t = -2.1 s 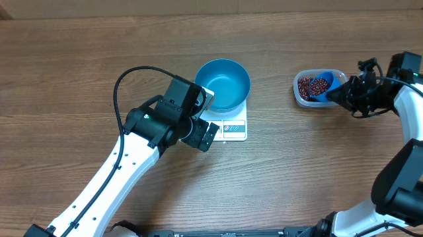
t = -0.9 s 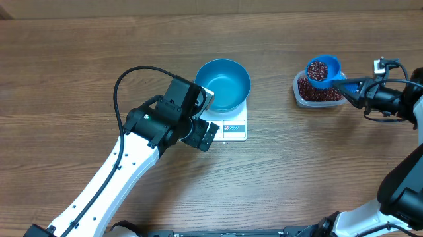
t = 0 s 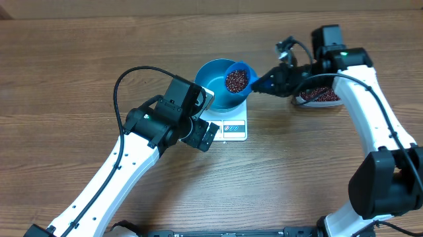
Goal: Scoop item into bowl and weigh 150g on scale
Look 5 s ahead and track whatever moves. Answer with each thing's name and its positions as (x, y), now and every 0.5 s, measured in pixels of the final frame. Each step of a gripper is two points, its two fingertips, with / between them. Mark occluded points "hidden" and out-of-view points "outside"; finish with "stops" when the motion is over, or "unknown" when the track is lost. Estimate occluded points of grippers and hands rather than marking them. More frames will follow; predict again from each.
blue plastic scoop: (242, 79) (230, 87) (228, 76) (234, 67) (250, 63) (267, 60) (295, 69) (328, 82) (333, 86) (327, 86) (316, 88)
robot's right gripper: (254, 88)/(254, 88) (233, 91)/(233, 91) (228, 80)/(228, 80) (228, 80)/(228, 80) (234, 75)/(234, 75) (262, 64)/(262, 64) (329, 72)/(329, 72) (341, 83)/(341, 83) (334, 92)/(334, 92) (325, 93)/(325, 93) (306, 102)/(306, 102)

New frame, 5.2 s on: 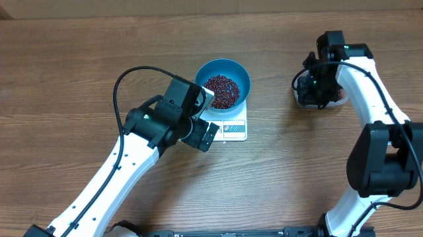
blue plastic scoop: (311, 89) (316, 87) (317, 87) (323, 86) (325, 83) (307, 79) (270, 79) (241, 80) (231, 81) (229, 69) (237, 59)
robot's right gripper: (303, 103)/(303, 103) (316, 95)/(316, 95) (318, 92)/(318, 92) (327, 91)/(327, 91) (335, 89)/(335, 89) (317, 87)/(317, 87) (279, 86)/(279, 86) (246, 87)/(246, 87) (236, 85)/(236, 85) (231, 77)/(231, 77) (235, 73)/(235, 73)

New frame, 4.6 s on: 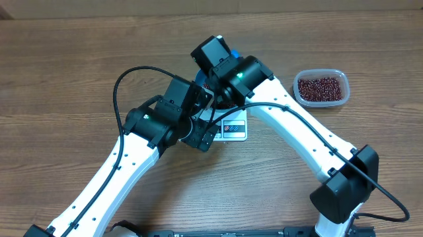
blue plastic scoop: (229, 66) (244, 56) (284, 48) (347, 62) (339, 85) (336, 86) (327, 86) (320, 87) (325, 87) (322, 86) (286, 80)
robot's right gripper: (232, 76)/(232, 76) (233, 74)/(233, 74) (294, 51)/(294, 51) (345, 72)/(345, 72) (340, 85)/(340, 85) (337, 87)/(337, 87) (320, 94)/(320, 94) (315, 96)/(315, 96) (331, 92)/(331, 92) (330, 90)/(330, 90) (295, 84)/(295, 84)

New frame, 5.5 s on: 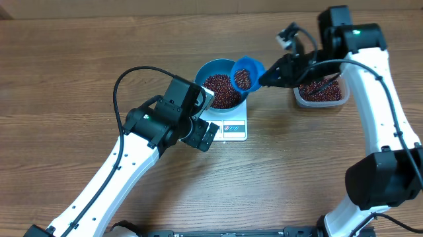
blue plastic scoop: (249, 75) (239, 82) (240, 70) (240, 69) (239, 68) (235, 67) stops
robot's right gripper: (261, 82)/(261, 82) (246, 83)/(246, 83) (242, 74)/(242, 74) (243, 74)/(243, 74) (243, 74)/(243, 74) (241, 71)/(241, 71) (241, 73)/(241, 73) (240, 73)/(240, 73) (243, 72)/(243, 72) (243, 70)/(243, 70) (239, 71)/(239, 71)

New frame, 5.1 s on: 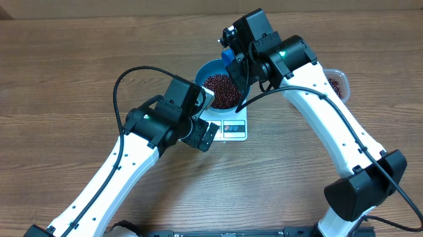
blue plastic scoop: (235, 65) (234, 64) (234, 63) (234, 63) (236, 62) (239, 61) (251, 59) (302, 52) (344, 61) (337, 63) (316, 65)
robot's right gripper: (240, 70)/(240, 70) (240, 69)/(240, 69) (239, 69)/(239, 69) (235, 71)/(235, 71) (241, 69)/(241, 69) (251, 64)/(251, 64) (250, 64)/(250, 64) (297, 54)/(297, 54) (348, 66)/(348, 66) (346, 74)/(346, 74) (317, 67)/(317, 67)

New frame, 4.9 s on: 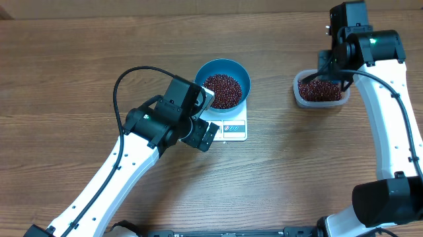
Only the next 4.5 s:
blue plastic scoop: (332, 65) (254, 63) (235, 71) (236, 79) (232, 81) (228, 80) (228, 77) (232, 75) (236, 74) (239, 74)
robot's right gripper: (335, 70)/(335, 70) (260, 68)/(260, 68) (238, 76)/(238, 76) (237, 79)/(237, 79) (233, 84)/(233, 84) (232, 84)/(232, 84) (229, 76)/(229, 76) (238, 73)/(238, 73) (244, 73)/(244, 73) (241, 77)/(241, 77)

